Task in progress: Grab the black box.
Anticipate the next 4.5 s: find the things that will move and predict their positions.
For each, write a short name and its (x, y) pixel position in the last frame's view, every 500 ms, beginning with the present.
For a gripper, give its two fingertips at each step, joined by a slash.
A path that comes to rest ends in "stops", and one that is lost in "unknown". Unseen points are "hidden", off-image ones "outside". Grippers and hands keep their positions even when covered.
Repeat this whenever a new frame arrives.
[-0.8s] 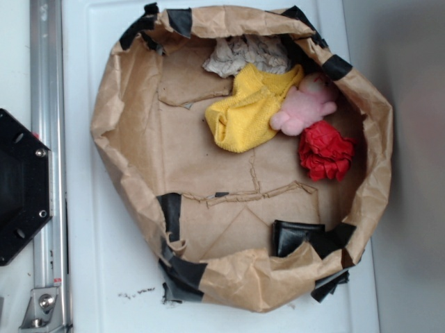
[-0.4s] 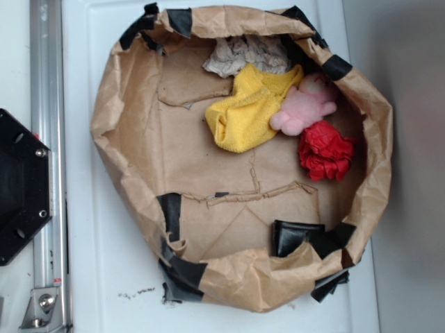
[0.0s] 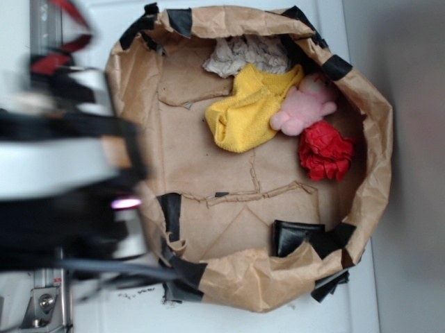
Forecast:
black box: (298, 240) (298, 240) (298, 240) (298, 240) hidden hidden (313, 248) hidden hidden hidden
brown paper bag with black tape: (242, 157) (242, 157) (242, 157) (244, 158) (244, 159) (244, 159) (244, 157) (243, 159) (247, 162) (256, 168)
pink plush toy: (305, 105) (305, 105) (305, 105) (303, 105) (300, 106) (300, 106) (304, 105) (299, 106) (298, 108) (301, 113)
red crumpled paper: (326, 151) (326, 151) (326, 151) (323, 153) (320, 154) (320, 154) (325, 153) (317, 156) (314, 157) (319, 161)
black robot gripper: (115, 135)/(115, 194) (237, 139)/(232, 195) (238, 90)/(232, 144) (282, 192)/(277, 245) (287, 203)/(282, 254) (288, 203)/(281, 253) (266, 179)/(260, 234) (291, 196)/(285, 249) (306, 213)/(300, 262) (323, 234)/(317, 280)

